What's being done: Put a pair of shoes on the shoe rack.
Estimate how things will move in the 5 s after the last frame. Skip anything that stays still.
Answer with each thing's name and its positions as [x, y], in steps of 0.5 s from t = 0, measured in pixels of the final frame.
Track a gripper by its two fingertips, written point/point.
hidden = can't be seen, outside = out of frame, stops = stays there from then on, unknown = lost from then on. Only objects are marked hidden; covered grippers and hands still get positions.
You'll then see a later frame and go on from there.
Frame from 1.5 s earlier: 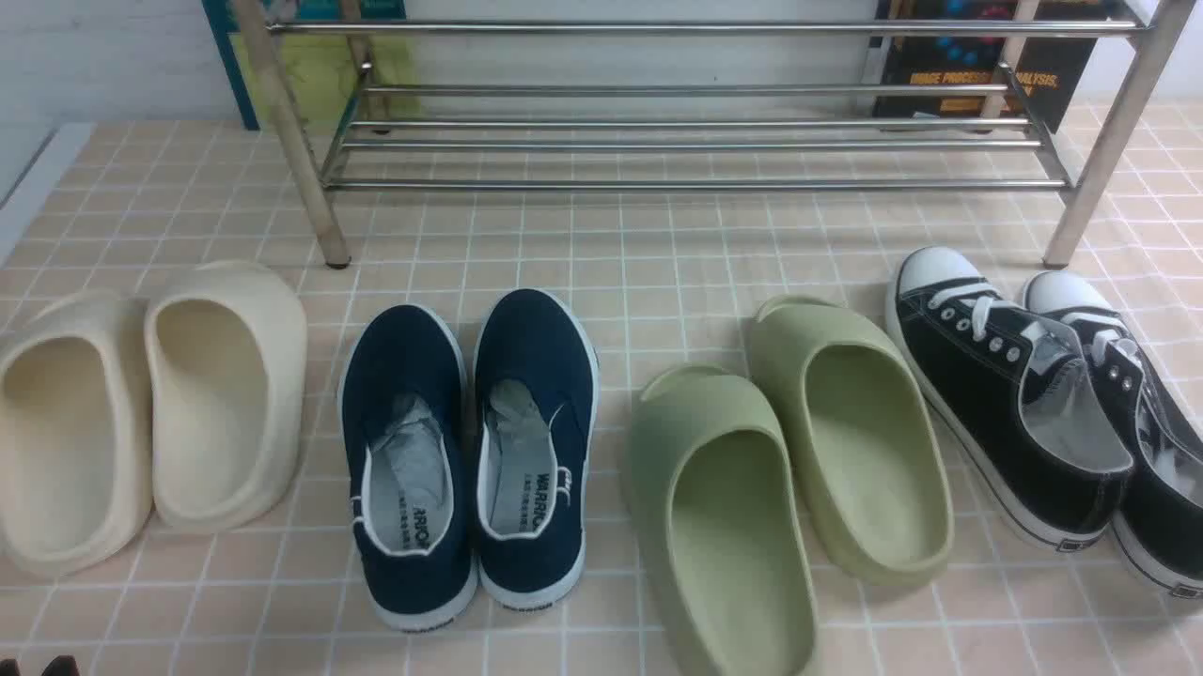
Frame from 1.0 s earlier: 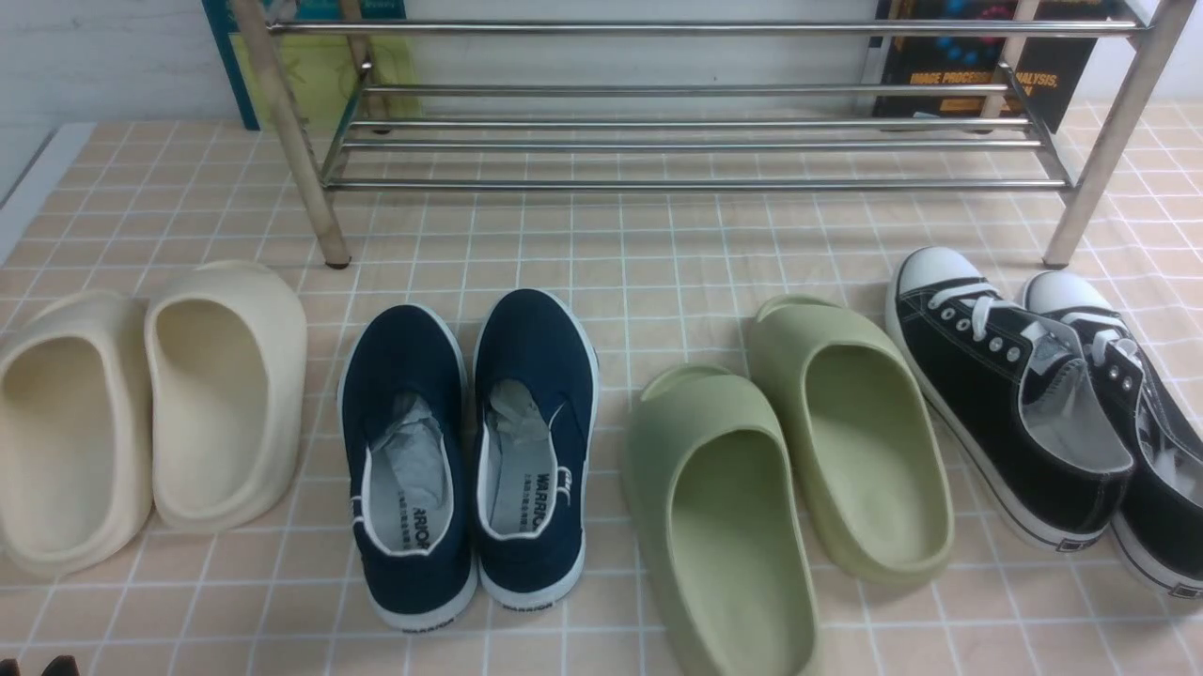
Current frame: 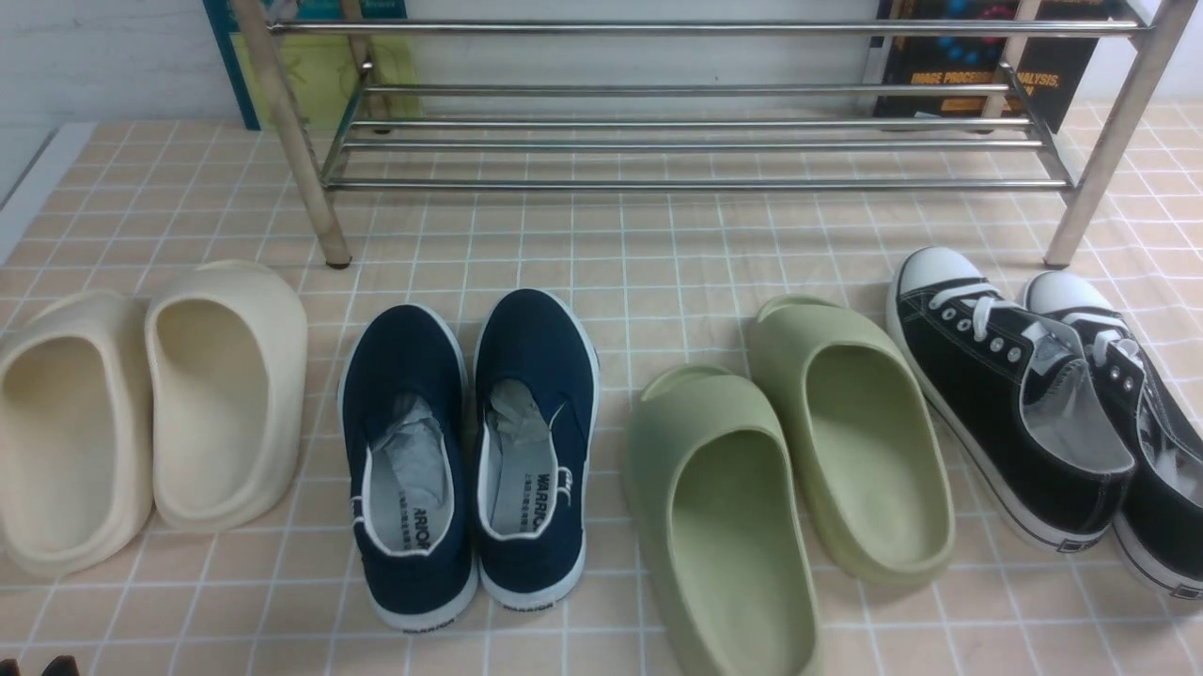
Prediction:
navy canvas shoe: [408, 464] [408, 464] [408, 464] [408, 464] [408, 464] [410, 430] [415, 346] [421, 261] [463, 157] [476, 135] [476, 135]
robot's left gripper: [7, 674]/[61, 674] [40, 669]/[82, 656] [77, 649]/[84, 619] outside [78, 493]/[139, 497] [329, 487]/[425, 478] [395, 520]/[402, 519] [398, 287]/[404, 286] [473, 174]/[478, 173] [473, 139]/[498, 133] [388, 59]/[421, 59]

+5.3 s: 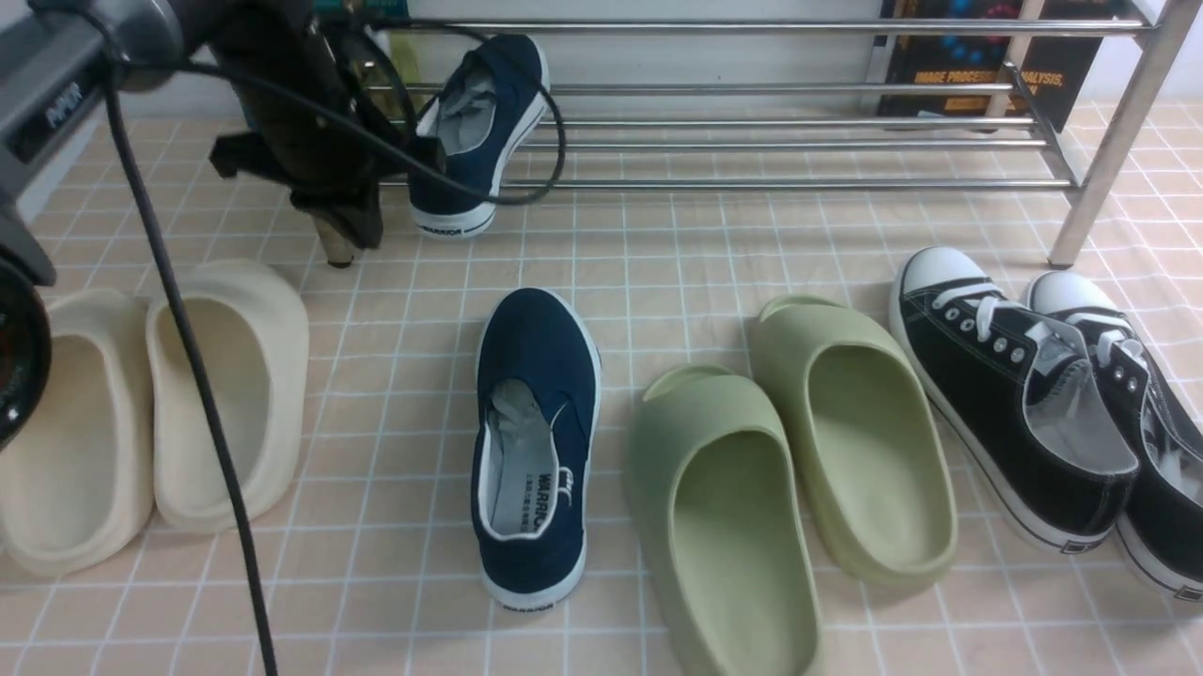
navy canvas shoe: [536, 447] [536, 447] [536, 447] [536, 447] [536, 447] [536, 447] [539, 313] [564, 185] [582, 136] [585, 120] [585, 117]
robot's left gripper: [425, 228]/[425, 228] [509, 199]/[509, 199] [488, 141]/[489, 141] [310, 155]/[313, 156] [450, 454]/[462, 456] [482, 518]/[555, 521] [533, 338]/[538, 339] [564, 213]/[567, 212] [604, 129]/[614, 124] [524, 80]/[569, 76] [610, 248]/[610, 248]

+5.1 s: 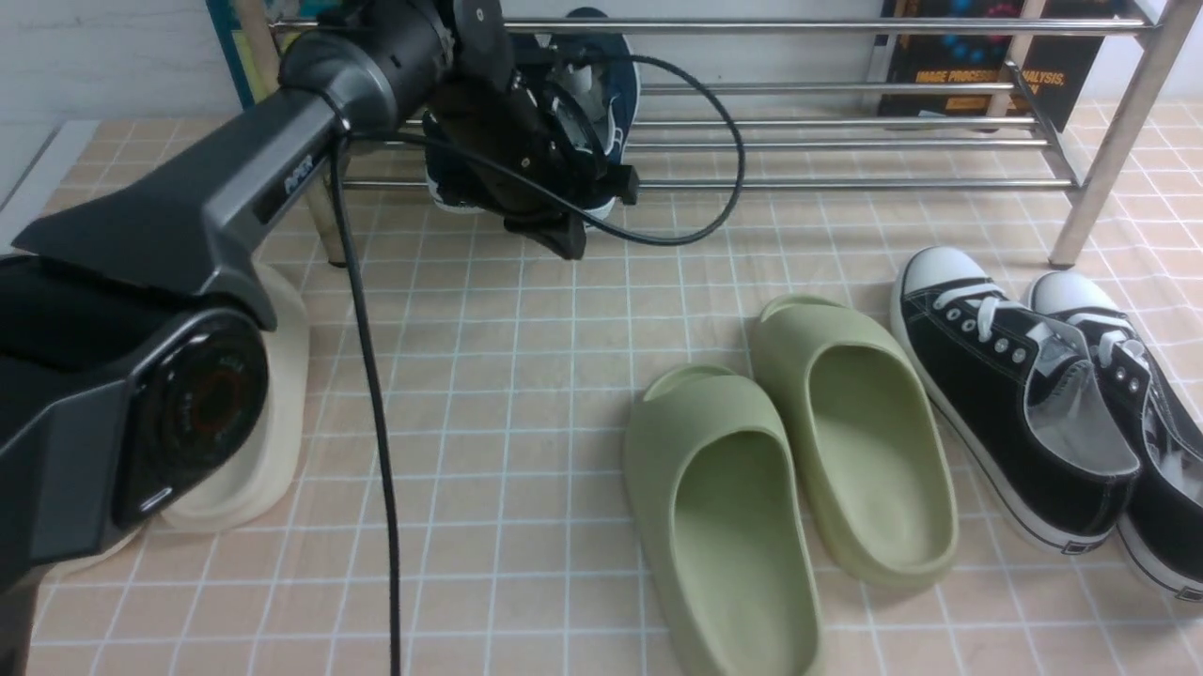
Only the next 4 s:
robot's left gripper: [632, 245]/[632, 245] [626, 205]/[626, 205] outside outside outside outside outside outside outside

